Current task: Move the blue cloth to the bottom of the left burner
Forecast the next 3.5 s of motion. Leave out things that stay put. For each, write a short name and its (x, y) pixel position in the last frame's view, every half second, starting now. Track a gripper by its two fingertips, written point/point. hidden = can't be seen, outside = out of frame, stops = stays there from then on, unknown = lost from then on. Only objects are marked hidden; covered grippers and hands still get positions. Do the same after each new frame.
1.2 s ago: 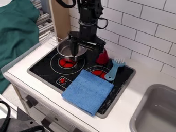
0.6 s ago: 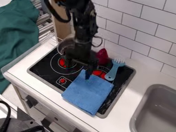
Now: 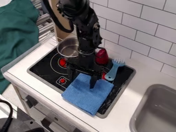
blue cloth: (88, 92) (88, 92) (88, 92) (88, 92) (85, 83) (71, 76) (50, 70) (49, 71)
silver pot: (72, 49) (72, 49) (72, 49) (72, 49) (72, 49) (67, 48) (58, 46) (56, 47)
light blue dish brush: (115, 69) (115, 69) (115, 69) (115, 69) (115, 66) (115, 64) (115, 62) (115, 62)
black robot gripper: (70, 81)/(92, 88) (74, 84)/(94, 90) (76, 86)/(96, 92) (78, 88)/(98, 94) (76, 80)/(94, 85) (62, 73)/(80, 77) (41, 68)/(59, 71) (39, 68)/(57, 72)

